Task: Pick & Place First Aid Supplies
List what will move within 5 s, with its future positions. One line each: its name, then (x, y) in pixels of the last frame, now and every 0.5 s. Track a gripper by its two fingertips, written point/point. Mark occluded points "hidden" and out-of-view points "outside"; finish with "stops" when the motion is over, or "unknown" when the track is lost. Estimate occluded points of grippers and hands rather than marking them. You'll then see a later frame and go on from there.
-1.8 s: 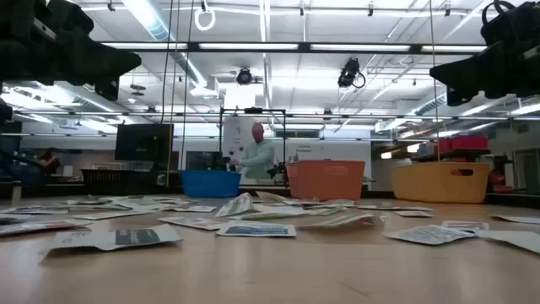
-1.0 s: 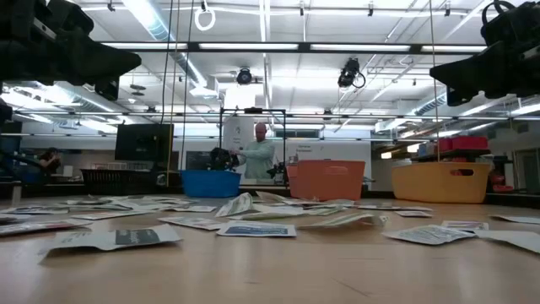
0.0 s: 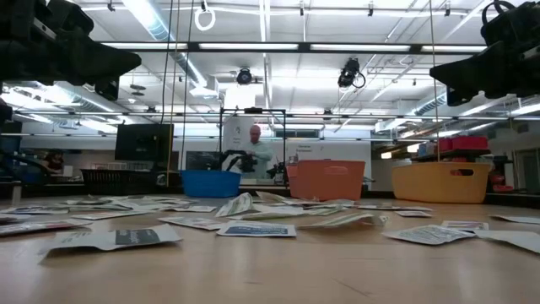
robot's right gripper: (433, 73)/(431, 74) (433, 73)/(431, 74) (432, 66)/(431, 67) outside outside outside outside outside outside (343, 10)/(342, 11) (371, 85)/(370, 86)

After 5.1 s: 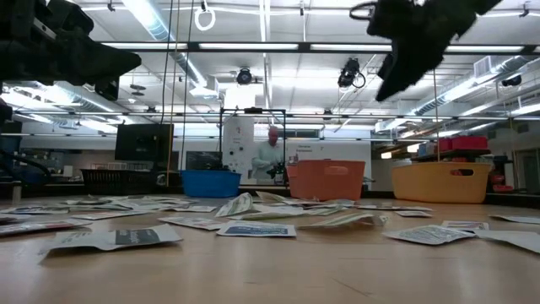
robot's right gripper: (380, 100)/(379, 101) (449, 160)/(440, 165) (505, 152)/(457, 157) (499, 201)/(452, 195) (527, 197)/(478, 196) (516, 200)/(466, 193) (516, 209)/(468, 199) outside/(491, 204) outside/(488, 215) outside/(516, 230) (532, 234)/(527, 233)

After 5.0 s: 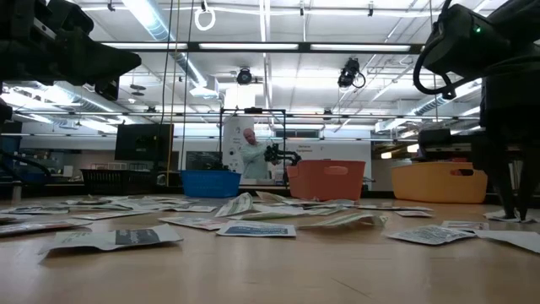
small white sachet: (511, 217) (489, 206) (390, 144) (325, 95) (322, 129) (322, 145) hidden hidden hidden hidden hidden
robot's right gripper: (532, 234)/(527, 233) (490, 207)/(489, 207) (383, 147)/(383, 147) (319, 93)/(319, 93) (315, 129)/(315, 129) (317, 148)/(317, 148) (311, 148)/(319, 149) (307, 134)/(314, 140) (330, 96)/(326, 103) (384, 135)/(362, 138) (426, 151)/(390, 153)

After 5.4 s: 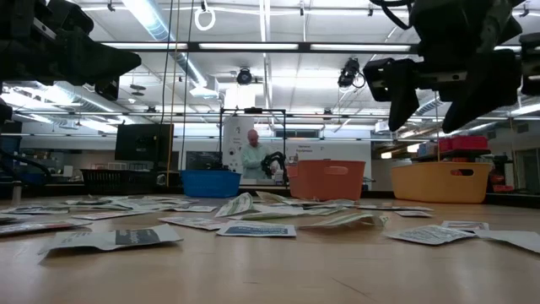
white packet with dense printed text: (430, 235) (430, 235) (430, 235) (430, 235) (430, 235) (430, 235) (430, 235) (422, 235) (418, 235) stops
robot's right gripper: (443, 130)/(393, 129) (455, 147)/(398, 146) outside/(486, 134) outside/(491, 141) outside/(481, 191) outside/(513, 209) outside/(487, 208) (532, 238)/(479, 211) (537, 252)/(498, 234) (523, 248)/(521, 247) (512, 204)/(512, 203)

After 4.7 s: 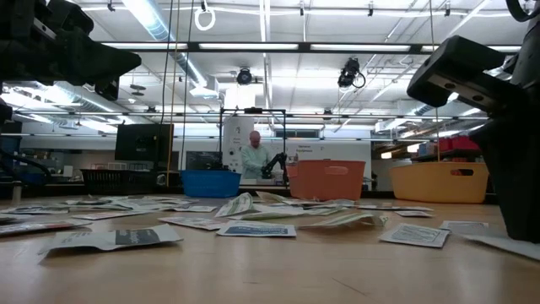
large white gauze packet: (510, 243) (511, 241) (511, 241) (511, 241) (511, 241) (511, 241) (507, 242) (497, 243) (495, 243) (513, 228) (481, 171)
small wipe packet with dark label: (465, 226) (462, 225) (462, 225) (462, 225) (462, 225) (463, 225) (464, 224) (467, 224) (475, 224) (495, 227) (499, 228)
robot's right gripper: (523, 247)/(522, 246) (497, 177)/(497, 177) outside/(513, 151) outside/(474, 161) (513, 199)/(453, 202) (506, 221)/(451, 221) (497, 232)/(444, 230) (484, 235)/(453, 233) (468, 235)/(467, 235) (482, 211)/(482, 211) (451, 150)/(451, 150)

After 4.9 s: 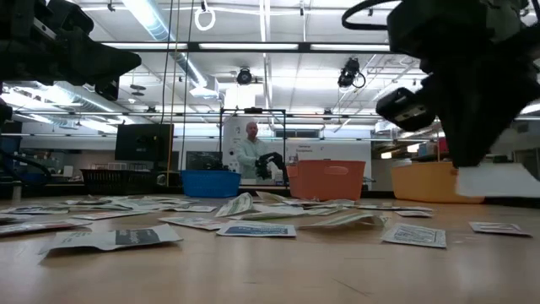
large white gauze packet: (498, 181) (413, 133) (346, 98) (357, 111) (368, 125) (383, 135) (413, 137) (419, 137) (430, 136) (444, 155) (453, 164)
robot's right gripper: (463, 166)/(463, 166) (388, 110)/(388, 110) (356, 99)/(356, 99) (352, 109)/(352, 109) (368, 126)/(368, 126) (389, 132)/(389, 132) (424, 134)/(424, 134) (423, 133)/(423, 133) (443, 126)/(443, 126) (458, 150)/(458, 150) (460, 159)/(461, 159)

